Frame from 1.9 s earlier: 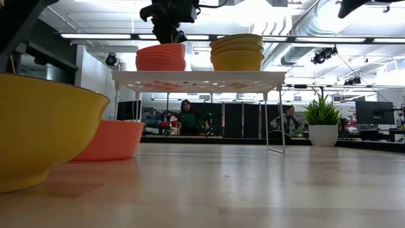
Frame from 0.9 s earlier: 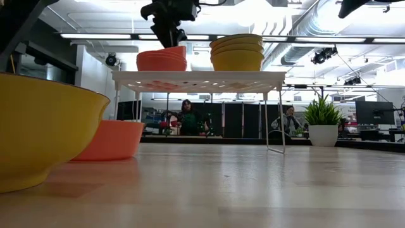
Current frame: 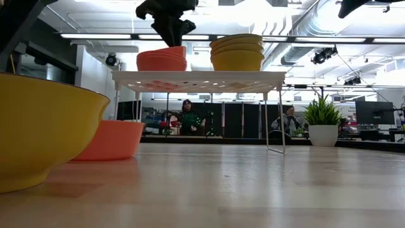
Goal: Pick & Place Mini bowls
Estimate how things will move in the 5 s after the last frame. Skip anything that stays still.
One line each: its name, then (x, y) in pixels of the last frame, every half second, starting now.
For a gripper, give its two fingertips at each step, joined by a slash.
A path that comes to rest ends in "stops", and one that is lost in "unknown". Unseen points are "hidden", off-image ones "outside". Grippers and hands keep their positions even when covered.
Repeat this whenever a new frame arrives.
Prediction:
coral red mini bowl: (161, 56) (161, 56) (162, 56) (162, 56) (161, 55) (166, 49) (174, 45) (178, 44) (173, 38) (166, 35) (167, 39)
robot's left gripper: (178, 49)/(173, 47) (185, 45)/(179, 45) (184, 56)/(177, 56) (181, 58)/(180, 58) (179, 58)/(179, 58) (185, 46)/(185, 46) (185, 46)/(185, 46) (183, 49)/(183, 49) (179, 38)/(179, 38) (158, 39)/(158, 39) (161, 42)/(161, 42)

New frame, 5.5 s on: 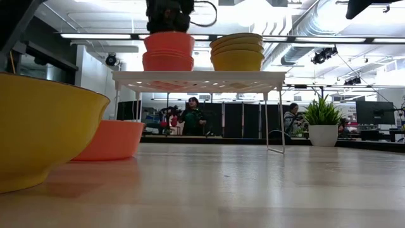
coral red mini bowl: (169, 43) (169, 53) (168, 57) stops
robot's left gripper: (165, 56)/(165, 56) (166, 61)/(166, 59) (164, 56)/(165, 50) (156, 27)/(154, 22) (116, 18)/(112, 12) (75, 61)/(73, 54) (66, 92)/(67, 88) (66, 115)/(69, 113) (74, 121)/(81, 118) (67, 120)/(77, 117) (63, 118)/(66, 117)
robot's right gripper: (348, 20)/(348, 20) (349, 20)/(349, 20) (350, 19)/(350, 19) (352, 18)/(352, 18) (362, 0)/(362, 0) outside outside (357, 1)/(357, 1) (367, 2)/(367, 2) (373, 0)/(373, 0) outside

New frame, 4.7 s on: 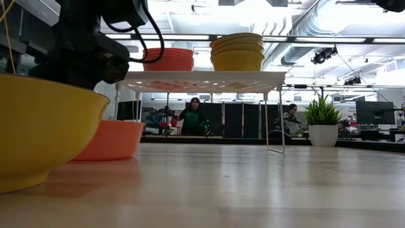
coral red mini bowl: (100, 140) (102, 140) (102, 140) (102, 140) (93, 140) (93, 140) (93, 140) (93, 140) (93, 140) (93, 140) (111, 94)
robot's left gripper: (65, 120)/(74, 117) (63, 117)/(64, 117) (76, 118)/(76, 118) (85, 118)/(90, 116) (76, 121)/(94, 116) (72, 100)/(89, 97) (60, 124)/(78, 122) (67, 126)/(79, 125) (65, 126)/(75, 126) (61, 135)/(69, 134) (69, 126)/(70, 126)

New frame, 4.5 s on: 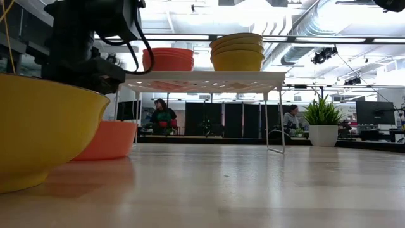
coral red mini bowl: (93, 140) (111, 94) (130, 49) (148, 3) (161, 24) (169, 48) stops
robot's left gripper: (61, 135)/(69, 134) (69, 126)/(70, 126) (99, 63)/(99, 63) (129, 8)/(129, 8) (145, 26)/(145, 26) (153, 48)/(153, 48) (152, 52)/(155, 51) (148, 54)/(159, 49) (148, 45)/(160, 39) (144, 31)/(155, 24) (128, 12)/(139, 1)

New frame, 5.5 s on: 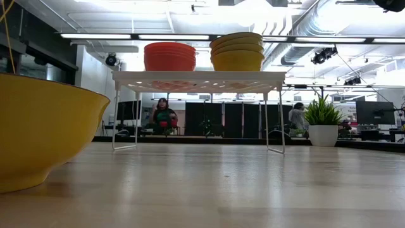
yellow bowl with patterned interior: (9, 131) (9, 131) (9, 131) (9, 131) (9, 131) (9, 131) (13, 131) (55, 131) (199, 124) (283, 124) (315, 99)
robot's left gripper: outside outside outside outside outside outside outside (34, 120)/(35, 119) (170, 120)/(170, 120) (254, 115)/(254, 115) (264, 114)/(264, 114)
robot's right gripper: outside outside outside outside outside outside outside outside (378, 8)/(378, 8) (361, 44)/(361, 44) (363, 66)/(363, 66)

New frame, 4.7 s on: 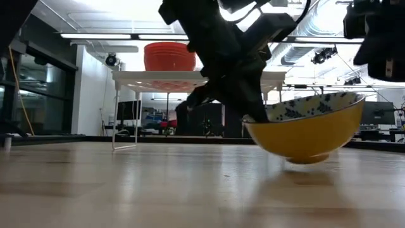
yellow bowl with patterned interior: (304, 126) (323, 80) (282, 2) (258, 0) (233, 17) (230, 22) (232, 26) (234, 32) (234, 36) (235, 39) (235, 39)
robot's left gripper: (259, 121)/(259, 121) (279, 76)/(280, 76) (259, 0)/(259, 0) (246, 3)/(246, 3) (219, 19)/(219, 19) (214, 29)/(214, 28) (215, 33)/(215, 33) (216, 43)/(216, 43) (215, 44)/(215, 43) (216, 45)/(219, 41) (215, 45)/(220, 40)
robot's right gripper: (355, 60)/(355, 60) (353, 42)/(353, 42) (349, 8)/(349, 8) (361, 14)/(361, 14) (372, 22)/(372, 22) (378, 25)/(378, 25) (385, 33)/(385, 33) (385, 36)/(385, 36) stops

